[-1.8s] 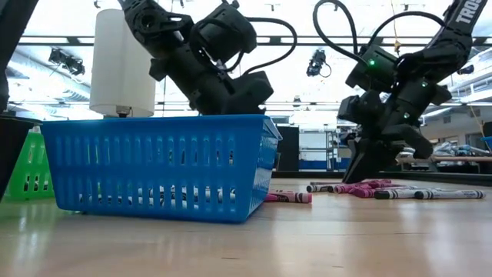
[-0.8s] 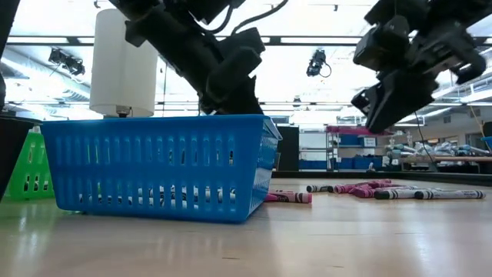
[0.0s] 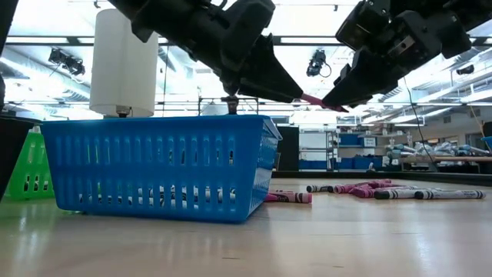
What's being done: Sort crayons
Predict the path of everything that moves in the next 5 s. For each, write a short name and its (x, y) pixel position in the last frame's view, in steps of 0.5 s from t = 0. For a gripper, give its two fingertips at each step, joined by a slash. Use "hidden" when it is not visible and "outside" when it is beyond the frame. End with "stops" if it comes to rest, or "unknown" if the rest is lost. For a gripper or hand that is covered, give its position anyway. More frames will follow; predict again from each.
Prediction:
robot's left gripper: (294, 98)/(302, 93) (298, 94)/(301, 91) (274, 96)/(275, 95) (129, 33)/(128, 24) outside outside outside outside (172, 96)/(172, 81) (257, 124)/(264, 117) (309, 157)/(320, 155)
robot's right gripper: (322, 103)/(321, 104) (322, 102)/(320, 103) (337, 106)/(330, 111) (323, 111)/(318, 113) (316, 108)/(311, 109) (311, 104)/(307, 105) (312, 103)/(308, 105) (313, 103)/(308, 104) (316, 102)/(310, 104) (309, 132)/(305, 131) (319, 134)/(318, 132)

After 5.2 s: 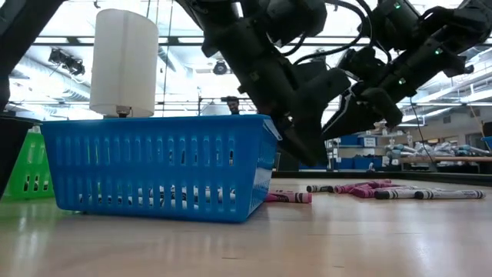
dark crayon with grey wrapper: (330, 189) (330, 189) (330, 189) (314, 187) hidden (127, 85) hidden hidden hidden hidden hidden
robot's left gripper: (315, 167)/(327, 165) (315, 186)/(327, 189) (310, 191)/(313, 191) (267, 162)/(267, 162) (167, 89)/(167, 89) (65, 82)/(65, 82) (46, 138)/(46, 139) (78, 135)/(77, 142) (143, 106)/(139, 114) (208, 101)/(201, 107) (241, 116)/(232, 120)
robot's right gripper: (321, 138)/(320, 135) (320, 138)/(319, 136) (322, 141)/(321, 138) (328, 146)/(326, 143) (330, 131)/(327, 130) (328, 128)/(326, 127) (325, 124)/(323, 123) (323, 122)/(321, 121) (324, 118)/(321, 120) (329, 134)/(325, 135) (350, 142)/(344, 142)

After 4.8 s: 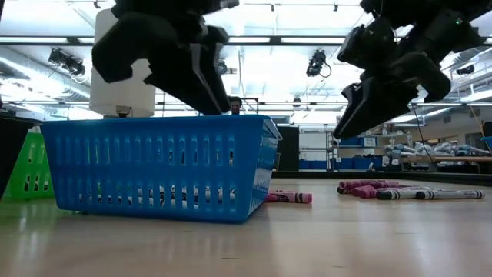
pink crayon: (372, 185) (372, 185) (372, 185) (372, 185) (374, 185) (370, 182) (347, 161) (315, 126) (312, 113) (311, 110) (311, 109)
robot's left gripper: (230, 111)/(221, 117) (264, 118)/(258, 118) (300, 108)/(301, 106) (296, 113)/(297, 111) (295, 114)/(296, 112) (259, 124)/(256, 123) (261, 125)/(261, 123) (282, 109)/(287, 106) (286, 105)/(291, 102) (290, 101)/(294, 98) (291, 100)/(293, 99)
robot's right gripper: (341, 137)/(335, 137) (369, 154)/(361, 154) (373, 178)/(363, 174) (380, 180)/(372, 177) (392, 194)/(384, 190) (389, 193)/(388, 192) (361, 165)/(360, 165) (332, 132)/(331, 132) (321, 119)/(320, 120) (320, 116)/(319, 117) (319, 112)/(317, 113)

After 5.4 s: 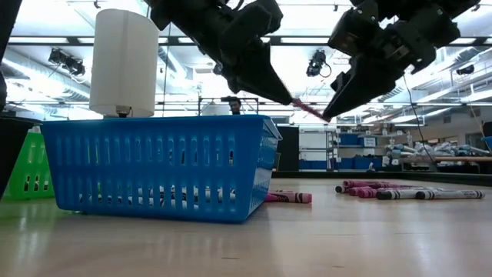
pink crayon: (309, 109) (309, 113) (332, 82) (148, 17) hidden hidden hidden hidden hidden hidden hidden
robot's left gripper: (289, 103)/(290, 102) (288, 103)/(288, 102) (298, 73)/(297, 70) outside outside outside outside outside outside outside (126, 91)/(116, 76)
robot's right gripper: (330, 113)/(326, 116) (355, 113)/(350, 117) (361, 126)/(357, 129) (356, 123)/(351, 126) (343, 119)/(338, 122) (341, 117)/(336, 121) (341, 116)/(336, 119) (341, 117)/(337, 120) (342, 117)/(337, 120) (343, 121)/(338, 124) (343, 124)/(338, 126)

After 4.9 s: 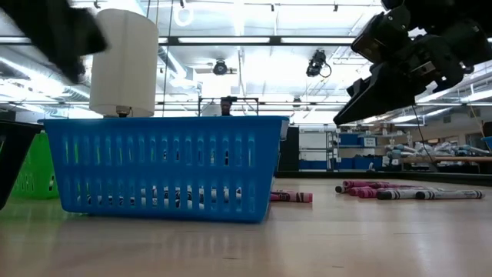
dark crayon with grey wrapper: (361, 189) (361, 189) (351, 188) (341, 187) (334, 187) (329, 186) (321, 180) (276, 146) (197, 108) (120, 90) (57, 82)
dark crayon with white wrapper: (363, 189) (363, 189) (354, 189) (347, 188) stops
robot's left gripper: (86, 82)/(70, 62) (212, 109)/(215, 103) (244, 137)/(245, 134) (283, 155)/(288, 154) (321, 168)/(330, 168) (317, 187)/(326, 190) (313, 192)/(313, 192) (266, 143)/(266, 143) (186, 102)/(186, 102) (108, 84)/(108, 84) (42, 54)/(41, 54)
robot's right gripper: (340, 121)/(335, 123) (345, 128)/(339, 129) (341, 150)/(336, 149) (343, 147)/(339, 146) (353, 149)/(350, 147) (362, 148)/(359, 147) (364, 143)/(361, 142) (365, 141)/(362, 141) (361, 137)/(358, 136) (361, 133)/(358, 133) (360, 131)/(356, 131)

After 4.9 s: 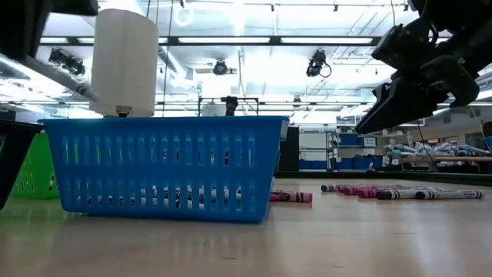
dark crayon with grey wrapper: (48, 71) (93, 125) (139, 179) (158, 200) stops
robot's left gripper: (23, 57)/(23, 57) (153, 51)/(153, 51) (162, 109)/(159, 108) (166, 113)/(161, 112) (230, 91)/(228, 88) (274, 106)/(277, 105) (298, 152)/(301, 152) (330, 158)/(341, 157) (335, 177)/(347, 178) (326, 187)/(337, 189) (319, 194)/(330, 196)

